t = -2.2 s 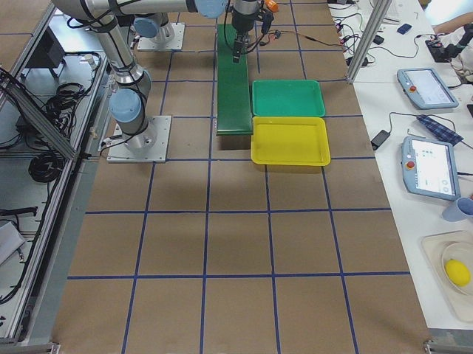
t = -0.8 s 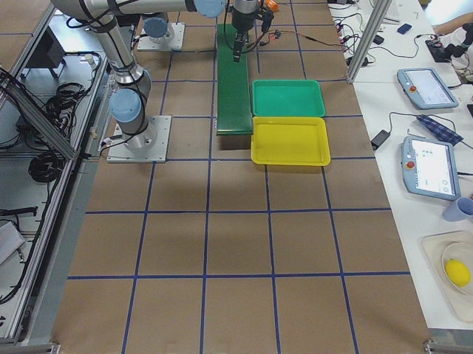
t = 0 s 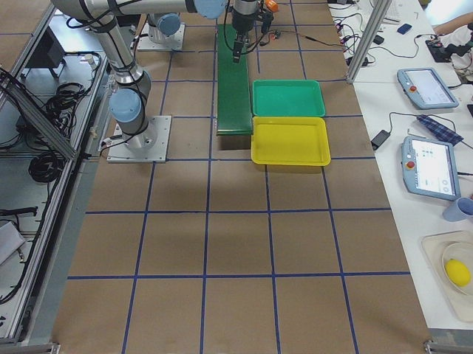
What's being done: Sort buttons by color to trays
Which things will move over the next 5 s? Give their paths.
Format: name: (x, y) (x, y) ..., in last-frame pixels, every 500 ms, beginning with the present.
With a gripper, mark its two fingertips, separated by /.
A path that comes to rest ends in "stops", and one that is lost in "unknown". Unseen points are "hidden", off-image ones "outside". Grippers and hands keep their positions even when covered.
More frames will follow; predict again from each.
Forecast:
robot's left gripper: outside outside outside outside/(267, 2) (278, 4)/(269, 8) (276, 8)/(268, 12) (272, 9)/(266, 10) (262, 6)/(255, 5) (243, 11)/(235, 9) (240, 23)/(231, 22) (231, 28)/(223, 27)

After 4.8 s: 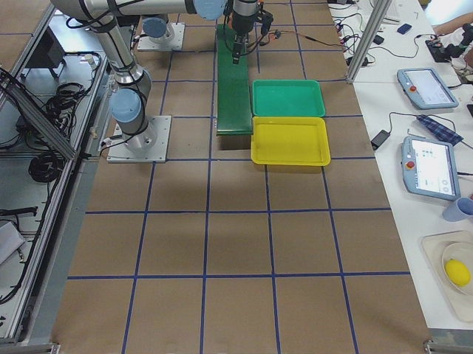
orange cylinder: hidden (229, 29) (229, 30) (229, 33) (230, 35) (230, 37) (230, 39) (230, 42) (230, 44) (230, 46) (230, 48)
robot's left gripper: (236, 26)/(227, 25) (230, 29)/(222, 28) (239, 22)/(224, 22) (242, 7)/(228, 9) (240, 4)/(230, 9) (240, 10)/(232, 15) (238, 14)/(231, 19) (236, 14)/(232, 16) (237, 10)/(232, 12) (232, 18)/(226, 19) (230, 24)/(223, 23)

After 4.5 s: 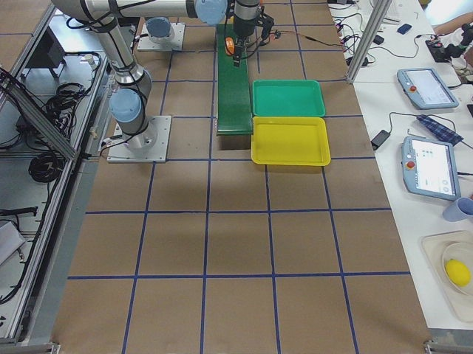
orange cylinder: (230, 46) (230, 48) (230, 50) (230, 53) (230, 56) (230, 58) (230, 61) (230, 63) (231, 66) (231, 68) (231, 71)
yellow push button: hidden hidden (234, 33) (234, 35) (234, 37) (234, 40) (234, 42) (234, 44) (234, 47) (234, 49) hidden
robot's left gripper: (232, 18)/(226, 18) (230, 24)/(223, 24) (237, 18)/(222, 17) (247, 7)/(232, 8) outside outside outside (266, 2)/outside (263, 7)/(250, 4) (261, 7)/(252, 5) (258, 6)/(251, 4)
robot's right gripper: (241, 51)/(236, 66) (241, 52)/(236, 66) (241, 52)/(236, 66) (241, 52)/(236, 66) (244, 52)/(239, 67) (243, 56)/(239, 71) (244, 57)/(239, 71) (244, 60)/(239, 74) (249, 61)/(245, 75) (251, 62)/(247, 77) (257, 64)/(252, 79)

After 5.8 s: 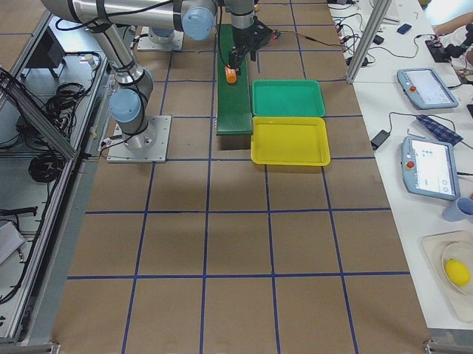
orange cylinder: (231, 74) (231, 77) (231, 79) (231, 82) (231, 84) (231, 86) (231, 89) (231, 91) (231, 94) (231, 97) (231, 99)
yellow push button: hidden hidden (234, 58) (234, 61) (234, 63) (235, 65) (235, 67) (235, 70) (235, 72) (235, 75) (235, 77)
robot's left gripper: (247, 14)/(239, 12) (237, 26)/(229, 25) (229, 32)/(221, 31) (238, 25)/(223, 25) (239, 8)/(228, 11) (236, 3)/(228, 8) (232, 6)/(227, 12) (230, 10)/(227, 14) (229, 10)/(227, 12) (232, 8)/(228, 10) (233, 19)/(228, 19)
robot's right gripper: (253, 62)/(239, 74) (243, 59)/(227, 71) (240, 59)/(224, 71) (234, 62)/(217, 73) (229, 59)/(211, 69) (226, 57)/(207, 67) (225, 56)/(205, 65) (228, 58)/(208, 65) (231, 61)/(212, 67) (241, 63)/(223, 69) (246, 65)/(229, 71)

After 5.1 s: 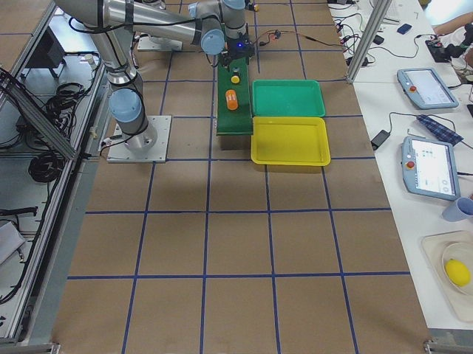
orange cylinder: (231, 100) (232, 103) (232, 106) (232, 109) (232, 112) (232, 115) (232, 118) (232, 121) (232, 125) (228, 134) (221, 147)
yellow push button: (235, 77) (235, 80) (236, 83) (236, 85) (236, 88) (236, 90) (238, 91) (240, 91) (261, 97) (275, 108) (278, 122)
yellow push button: (253, 7) (253, 7) (253, 7) (253, 7) (253, 7) (252, 8) (250, 8) (248, 9) (238, 18) (233, 26) (233, 30)
robot's left gripper: (233, 21)/(228, 20) (236, 26)/(227, 25) (245, 11)/(231, 12) outside/(245, 4) (256, 3)/(247, 8) (253, 8)/(246, 13) (249, 10)/(246, 11) (246, 10)/(242, 11) (236, 22)/(230, 22) (235, 27)/(228, 26) (244, 16)/(229, 17)
robot's right gripper: (247, 65)/(229, 71) (247, 65)/(229, 72) (243, 72)/(225, 77) (239, 78)/(222, 82) (239, 82)/(222, 86) (244, 85)/(227, 89) (239, 90)/(227, 94) (236, 88)/(230, 90) (255, 89)/(250, 92) (280, 106)/(276, 110) (283, 121)/(278, 124)

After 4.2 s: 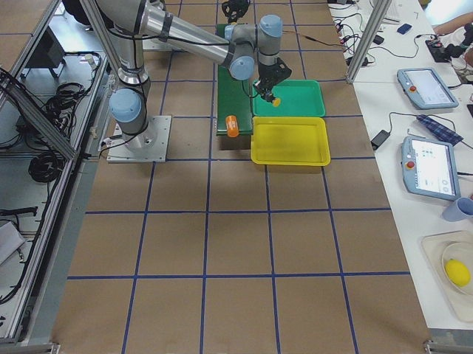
orange cylinder: (232, 126) (225, 139) (218, 152) (214, 159) stops
yellow push button: (273, 100) (276, 114) (279, 128) (280, 136) stops
orange cylinder: hidden hidden hidden hidden hidden (234, 83) (234, 84) (234, 86) (234, 88) (234, 91) (234, 93)
yellow push button: (233, 23) (233, 28) (233, 32) (233, 36) (233, 38) (233, 40) (233, 42) (233, 44) (233, 46) hidden hidden
green push button: hidden hidden hidden (233, 52) (233, 54) (233, 57) hidden hidden hidden (234, 66) (234, 69)
robot's left gripper: (234, 25)/(228, 25) (240, 24)/(227, 24) (245, 13)/(231, 13) (248, 11)/(235, 9) (247, 10)/(235, 6) (249, 9)/(237, 5) (246, 9)/(240, 7) (247, 7)/(242, 6) (247, 8)/(242, 8) (238, 20)/(232, 20) (236, 29)/(227, 29)
robot's right gripper: (268, 95)/(263, 98) (283, 115)/(279, 119) (283, 120)/(275, 126) (277, 104)/(262, 113) (263, 82)/(246, 91) (256, 76)/(238, 84) (249, 80)/(232, 88) (249, 73)/(233, 82) (252, 65)/(236, 74) (247, 63)/(231, 71) (244, 65)/(228, 72)

